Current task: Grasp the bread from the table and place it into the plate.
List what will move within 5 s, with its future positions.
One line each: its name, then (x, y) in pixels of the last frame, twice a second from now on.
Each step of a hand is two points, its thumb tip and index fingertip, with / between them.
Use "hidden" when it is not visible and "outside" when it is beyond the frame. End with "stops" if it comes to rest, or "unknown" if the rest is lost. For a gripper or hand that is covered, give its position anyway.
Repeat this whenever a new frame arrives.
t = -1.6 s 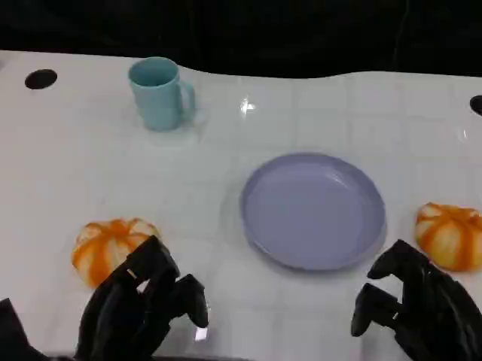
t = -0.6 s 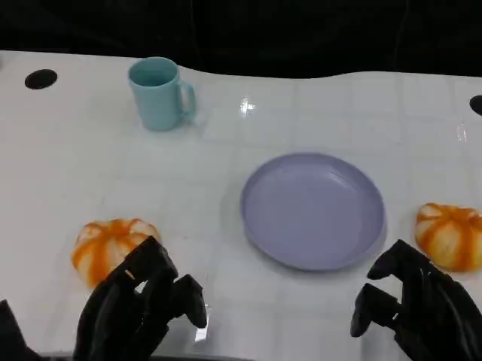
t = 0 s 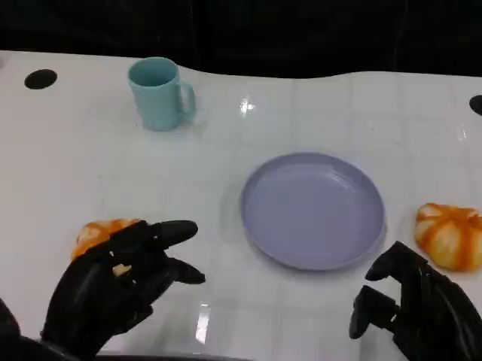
orange striped bread bun: (117, 253) (117, 253) (117, 253) (117, 253) (117, 253) (117, 253) (117, 253) (118, 252) (120, 244) (127, 229) (137, 208)
left robot hand: (203, 279)/(195, 227) (173, 287)/(174, 217) (144, 294)/(153, 207) (121, 299)/(136, 199) (122, 293)/(137, 203) (123, 287)/(137, 208) (125, 283)/(138, 214) (128, 275)/(140, 218) (131, 265)/(139, 218) (140, 250)/(143, 206) (154, 229)/(153, 188)

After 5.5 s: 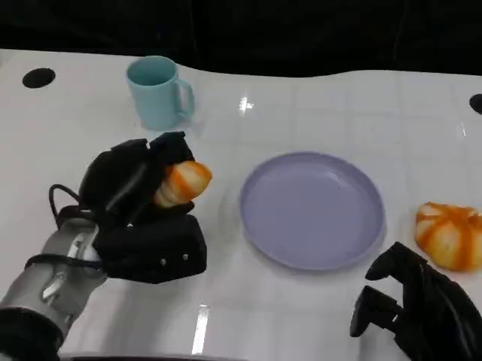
orange striped bread bun: (175, 184) (233, 159) (271, 168) (293, 184) (304, 204) (316, 224) (320, 232) stops
left robot hand: (191, 205)/(191, 162) (249, 180)/(255, 138) (283, 190)/(294, 148) (298, 198)/(316, 151) (302, 207)/(326, 149) (306, 215)/(336, 147) (306, 206)/(333, 134) (290, 213)/(305, 152) (261, 248)/(266, 202) (234, 286)/(223, 237) (207, 323)/(180, 271)

